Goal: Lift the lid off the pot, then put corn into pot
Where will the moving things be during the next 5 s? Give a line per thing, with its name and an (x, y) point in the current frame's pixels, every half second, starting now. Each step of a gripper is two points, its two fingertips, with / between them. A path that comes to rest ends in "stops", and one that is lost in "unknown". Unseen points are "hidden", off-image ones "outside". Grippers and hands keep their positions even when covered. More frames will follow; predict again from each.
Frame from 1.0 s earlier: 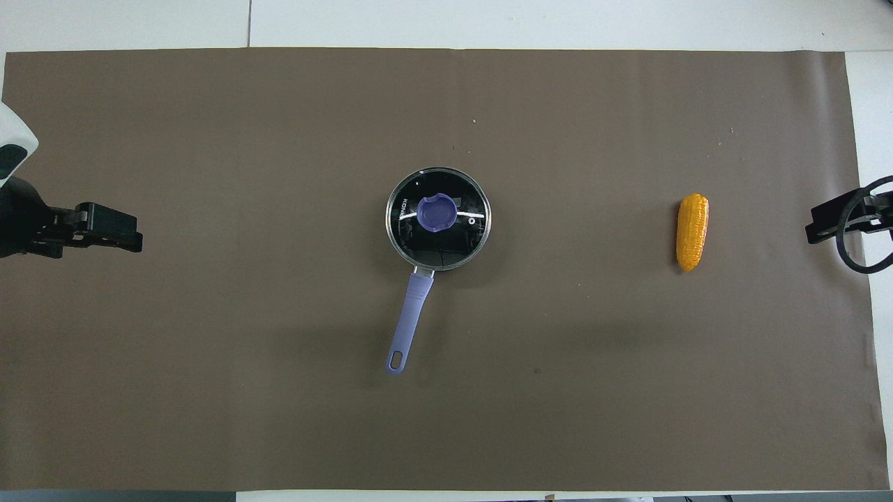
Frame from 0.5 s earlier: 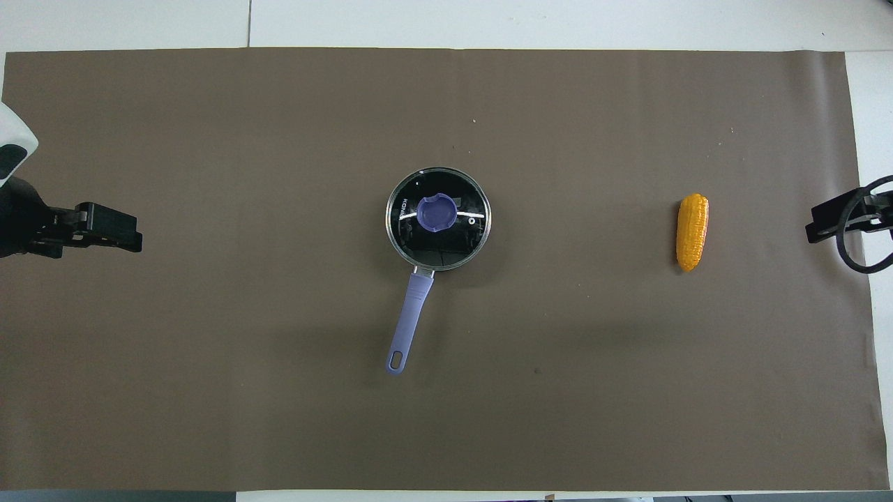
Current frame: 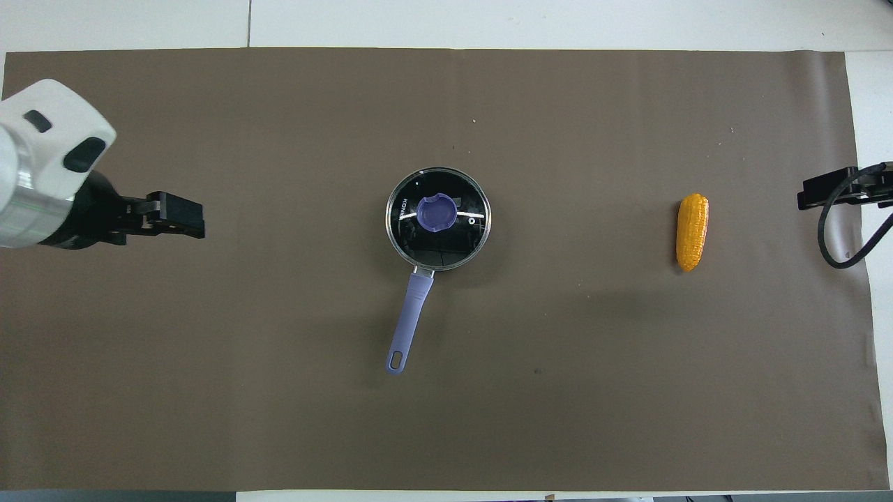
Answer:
glass lid with purple knob: (438, 218) (438, 218) (438, 218) (438, 218) (438, 218) (438, 218) (441, 218) (435, 217) (387, 209) (231, 189) (162, 221)
yellow corn cob: (692, 231) (692, 231) (692, 231) (691, 231) (687, 230) (688, 219) (675, 217) (666, 213) (613, 199) (466, 205) (428, 218)
robot's left gripper: (199, 227)/(125, 235) (408, 194)/(348, 213) (451, 188)/(398, 211) (462, 194)/(410, 216) (459, 196)/(408, 217) (455, 197)/(414, 214) (453, 198)/(417, 213) (453, 198)/(417, 213) (403, 182)/(362, 200) (235, 167)/(191, 174) (163, 207)/(126, 214)
robot's right gripper: (879, 198)/(804, 200) (783, 215)/(724, 215) (711, 223)/(661, 223) (711, 233)/(665, 232) (696, 232)/(676, 232) (695, 219)/(674, 220) (684, 220)/(662, 220) (680, 218)/(658, 219) (627, 192)/(605, 191) (477, 191)/(454, 187) (444, 209)/(423, 205)

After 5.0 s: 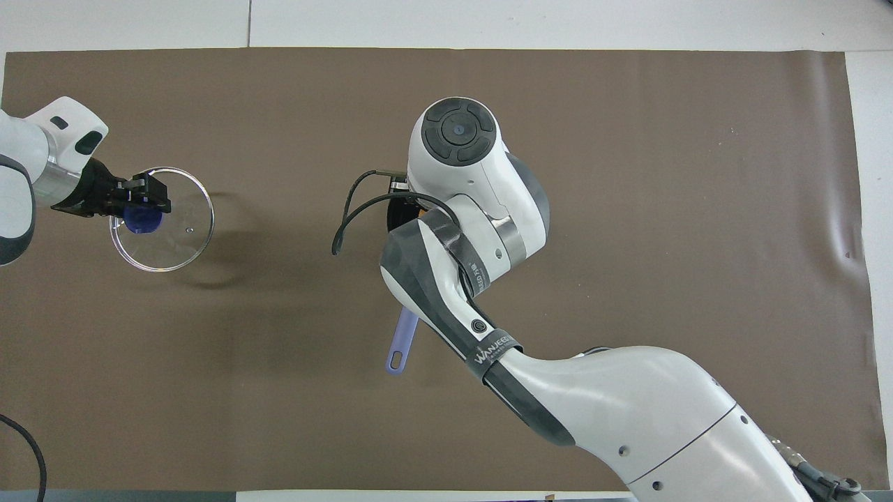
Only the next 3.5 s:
glass lid with purple knob: (162, 219) (165, 241) (170, 252) stops
robot's left gripper: (163, 204)/(126, 211) (163, 230)/(128, 236) (174, 242)/(140, 247) (178, 238)/(131, 246) (148, 201)/(87, 208) (115, 233)/(44, 239) (131, 234)/(57, 236) (134, 237)/(60, 240)
robot's right gripper: (443, 207)/(422, 203) (450, 224)/(430, 220) (463, 221)/(425, 215) (596, 158)/(531, 154) (863, 183)/(775, 185) (870, 228)/(790, 231) (880, 227)/(800, 230) (891, 229)/(811, 231)

